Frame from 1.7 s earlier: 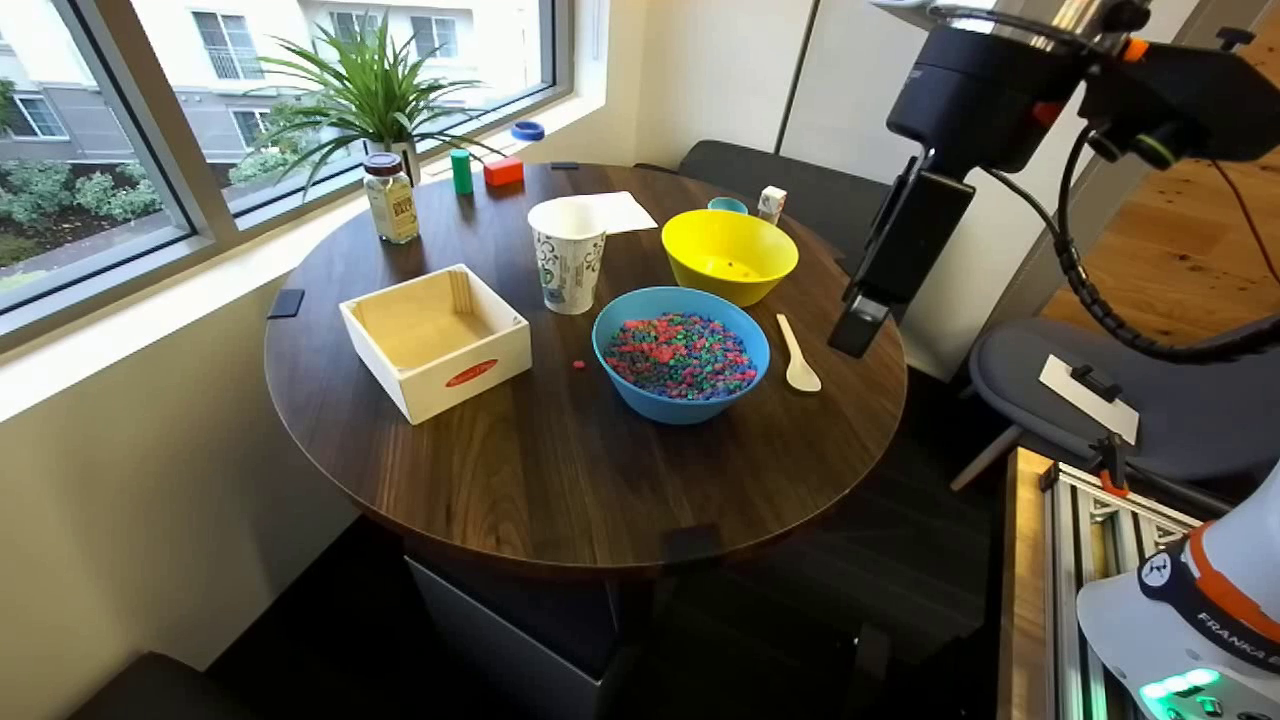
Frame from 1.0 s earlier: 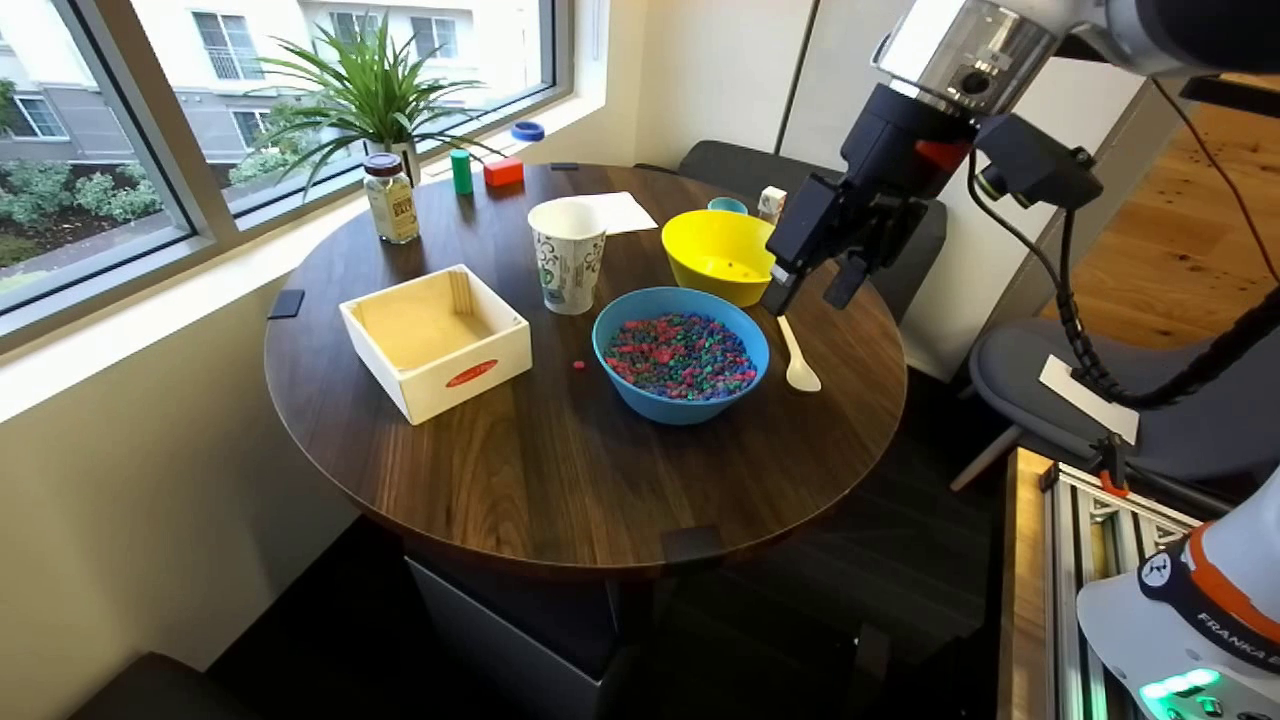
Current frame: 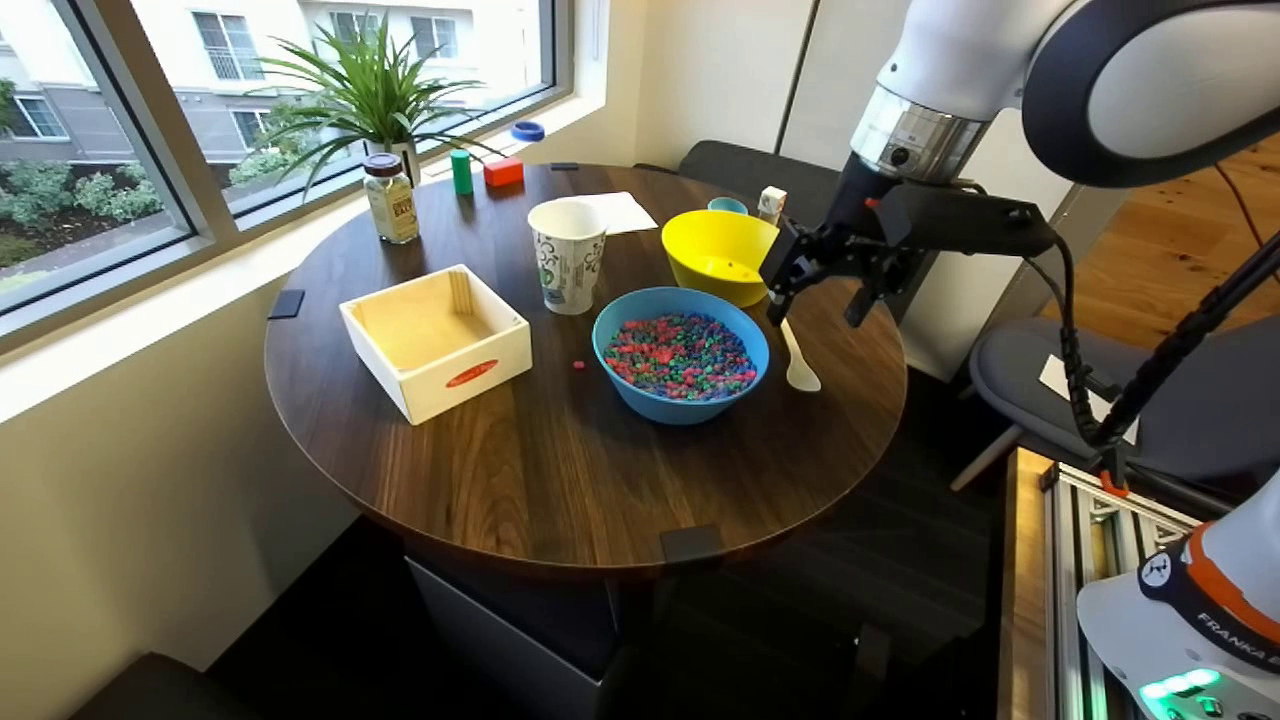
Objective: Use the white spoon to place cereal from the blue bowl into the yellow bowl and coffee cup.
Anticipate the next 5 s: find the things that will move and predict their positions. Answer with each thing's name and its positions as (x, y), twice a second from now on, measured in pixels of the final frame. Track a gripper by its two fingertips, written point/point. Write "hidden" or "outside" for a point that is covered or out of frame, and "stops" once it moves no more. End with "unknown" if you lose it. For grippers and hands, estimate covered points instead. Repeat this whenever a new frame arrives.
white spoon: (796, 356) (796, 356) (796, 356) (796, 356) (796, 356) (794, 356) (791, 356) (800, 347) (821, 329) (843, 310) (843, 284)
gripper: (847, 321)/(776, 321) (857, 313)/(783, 310) (843, 315)/(771, 317) (823, 321)/(752, 327) (819, 328)/(750, 336) (794, 335)/(765, 338) (784, 337)/(774, 338) (794, 333)/(783, 334) (835, 304)/(824, 305) (847, 270)/(835, 271) (841, 250)/(829, 251)

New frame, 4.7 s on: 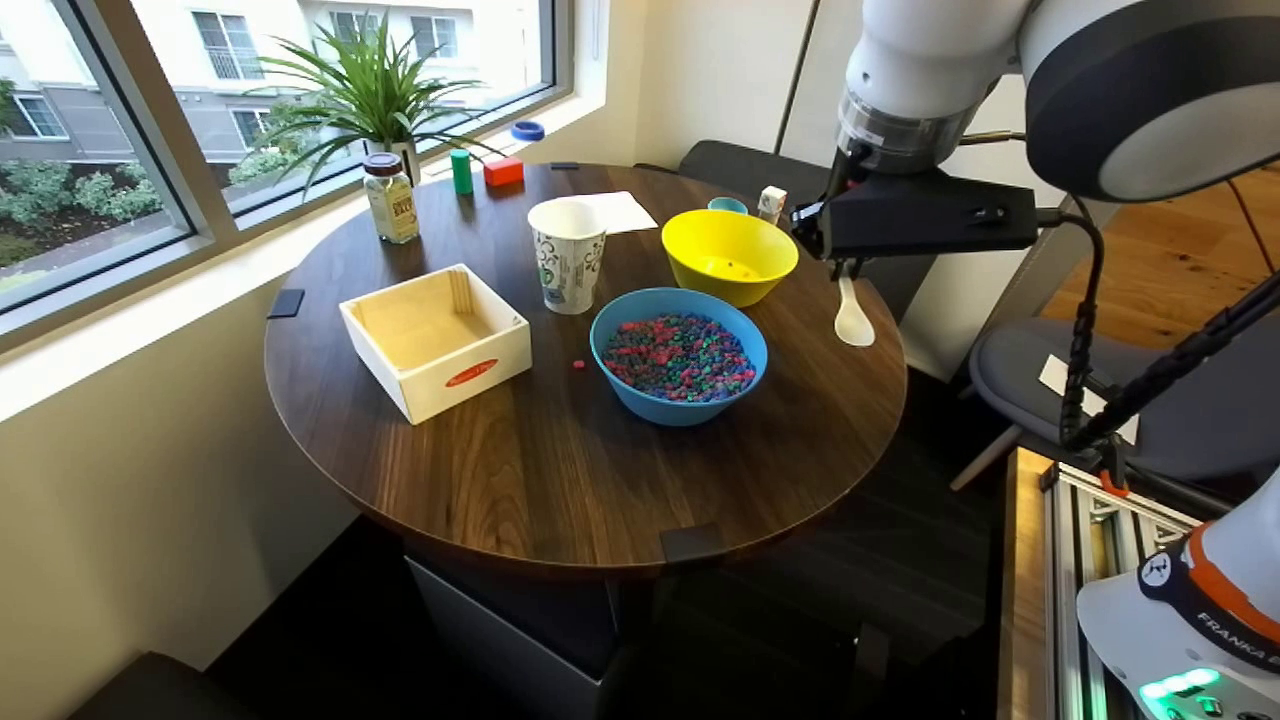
white spoon: (850, 304) (838, 275) (804, 258) hidden hidden hidden hidden hidden hidden hidden hidden
gripper: (847, 270)/(835, 271) (834, 238)/(822, 239) (795, 212)/(783, 215) (754, 206)/(742, 210) (740, 223)/(728, 227) (733, 226)/(721, 229) (719, 235)/(707, 238) (692, 241)/(681, 244) (673, 268)/(662, 271) (660, 277)/(648, 280) (649, 292)/(637, 295)

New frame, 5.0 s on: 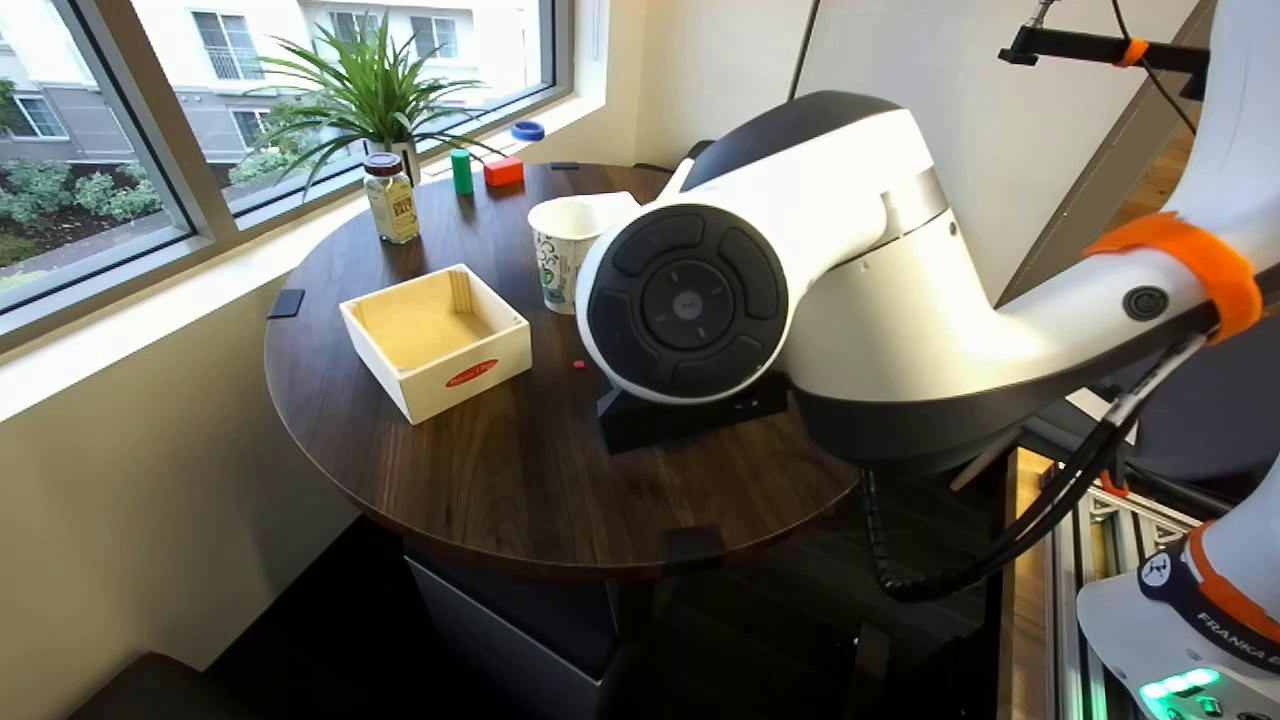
white spoon: hidden hidden hidden (652, 336) (669, 314) (703, 282) (742, 234) (748, 215) (776, 186) (801, 169) (799, 160)
spoonful of colorful cereal: hidden hidden hidden (654, 364) (671, 343) (705, 314) (742, 264) (746, 247) (774, 216) (798, 197) (795, 187)
gripper: (649, 292)/(637, 295) (646, 297)/(635, 299) (644, 298)/(633, 299) (649, 293)/(637, 293) (667, 263)/(655, 263) (703, 238)/(691, 238) (744, 191)/(732, 189) (750, 178)/(738, 177) (783, 149)/(771, 147) (814, 128)/(803, 127) (813, 114)/(802, 112)

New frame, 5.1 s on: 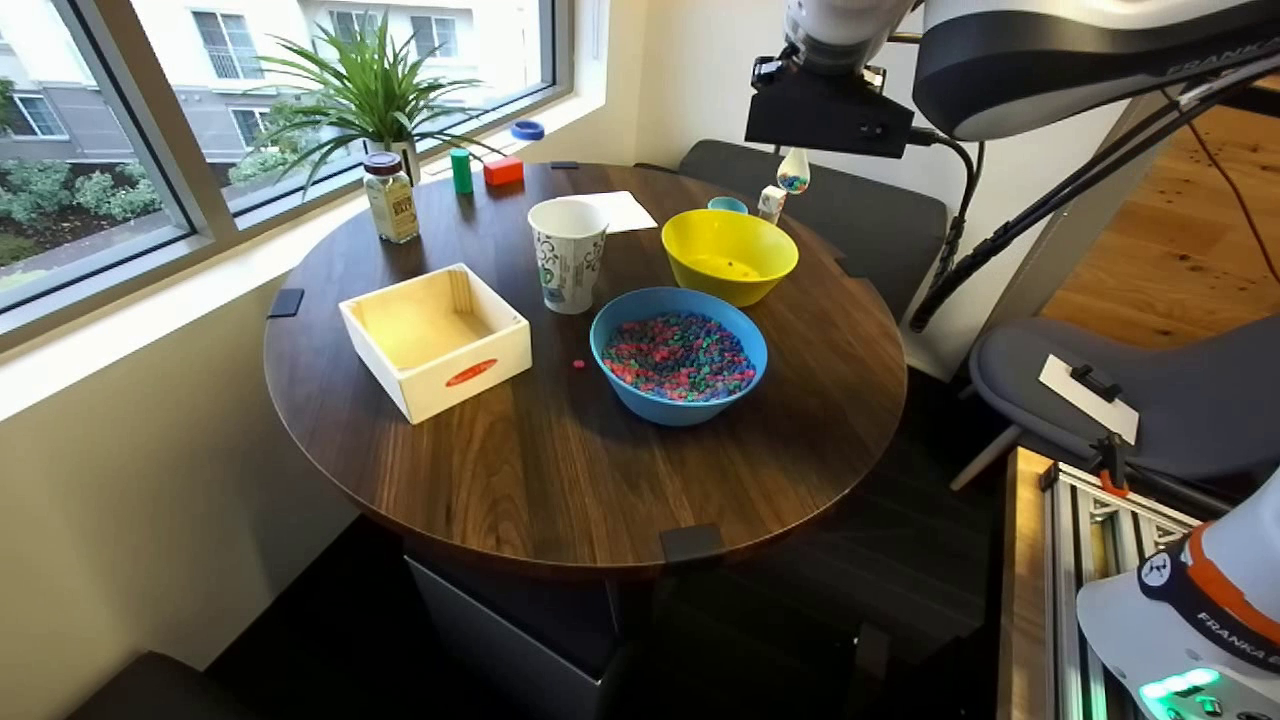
white spoon: (796, 158) (785, 159) (780, 157) (783, 151) (786, 151) (778, 146) (751, 127) (721, 112) (705, 90) (659, 70) (618, 92)
spoonful of colorful cereal: (792, 184) (782, 184) (779, 180) (783, 173) (757, 217) (728, 264) stops
gripper: (809, 113)/(798, 111) (800, 111)/(789, 110) (796, 104)/(785, 103) (799, 95)/(788, 95) (801, 94)/(790, 94) (801, 100)/(790, 99) (769, 81)/(758, 78) (744, 76)/(733, 71) (736, 48)/(725, 44) (671, 16)/(660, 12) (616, 50)/(604, 48)

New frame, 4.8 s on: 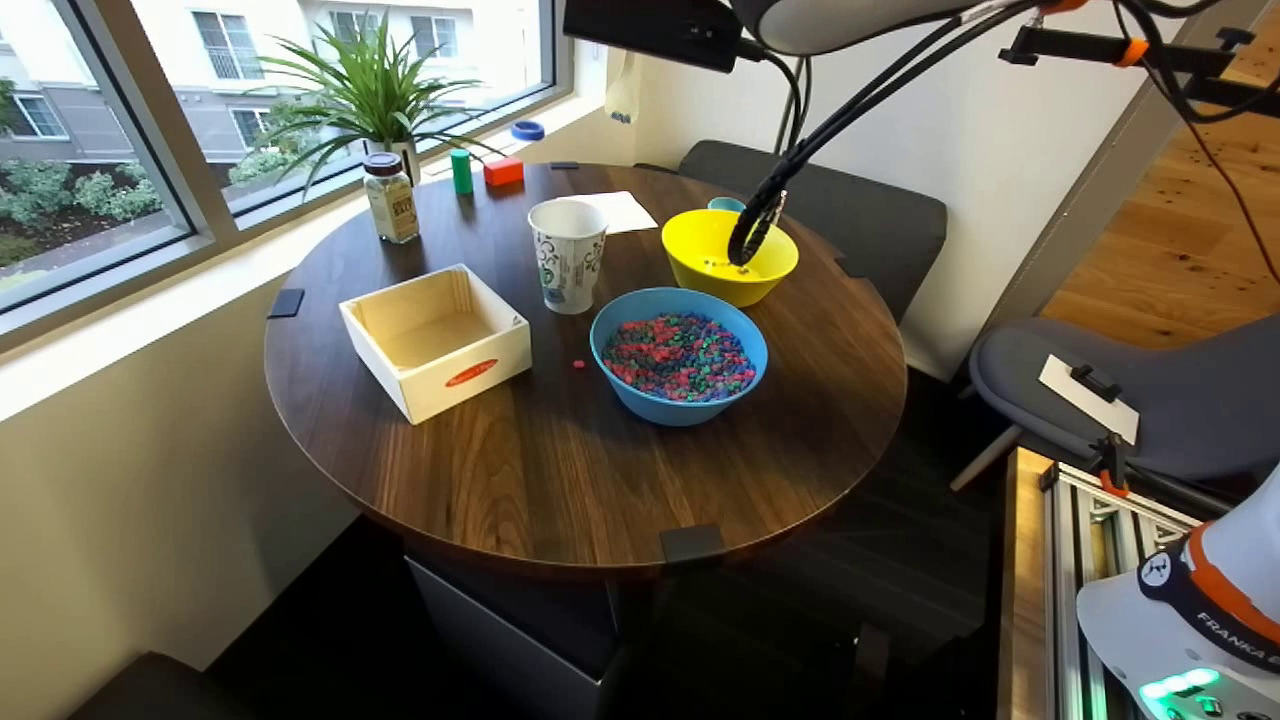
white spoon: (626, 82) (606, 108) (586, 134) hidden hidden hidden hidden hidden hidden hidden (574, 124)
gripper: (637, 37)/(625, 35) (594, 67)/(582, 66) (583, 77)/(571, 78) (565, 70)/(553, 72) (561, 63)/(549, 65) (551, 63)/(539, 66) (545, 55)/(534, 59) (544, 50)/(532, 55) (545, 47)/(533, 52) (566, 39)/(554, 43) (567, 90)/(554, 92)

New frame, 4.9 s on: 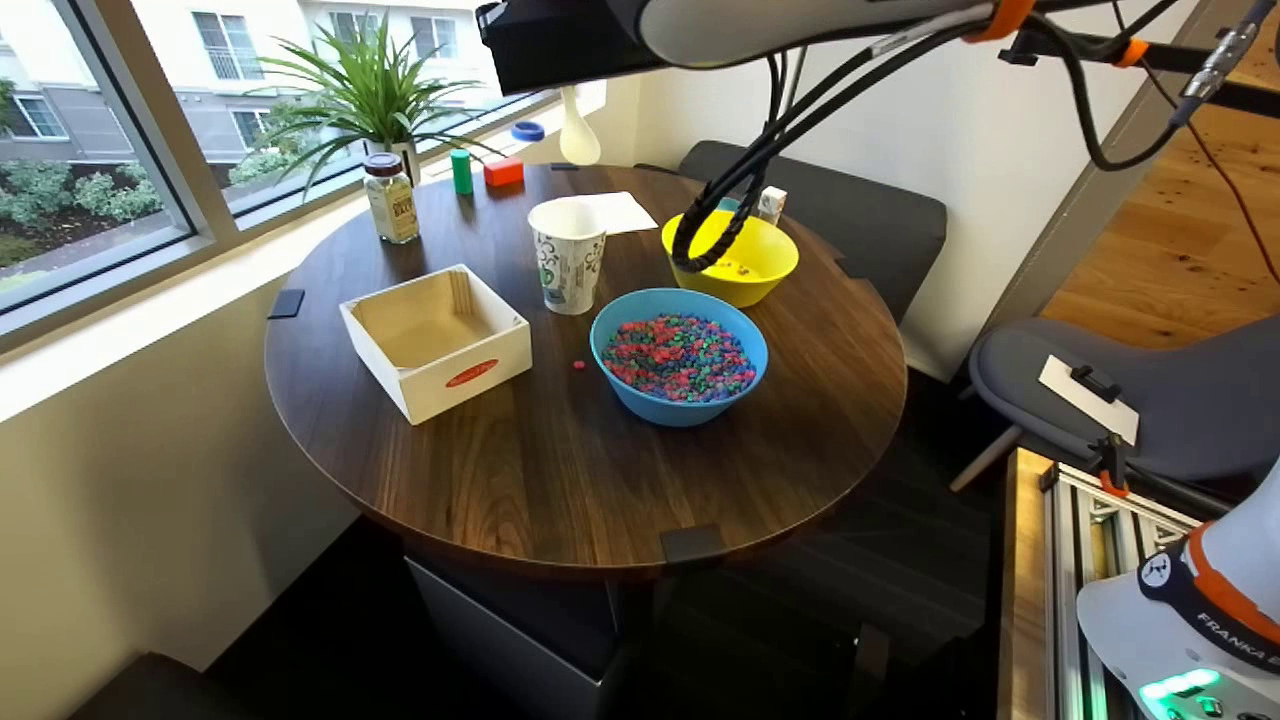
white spoon: (574, 120) (575, 136) (575, 152) (599, 171) (668, 198) (718, 225) (769, 251) (816, 278) (822, 308) (827, 338) (830, 362)
gripper: (569, 69)/(557, 71) (568, 92)/(555, 94) (562, 121)/(549, 122) (604, 157)/(590, 157) (668, 195)/(654, 196) (737, 226)/(724, 227) (799, 260)/(787, 263) (806, 265)/(794, 267) (829, 298)/(818, 300) (832, 329)/(820, 331) (830, 342)/(819, 343)

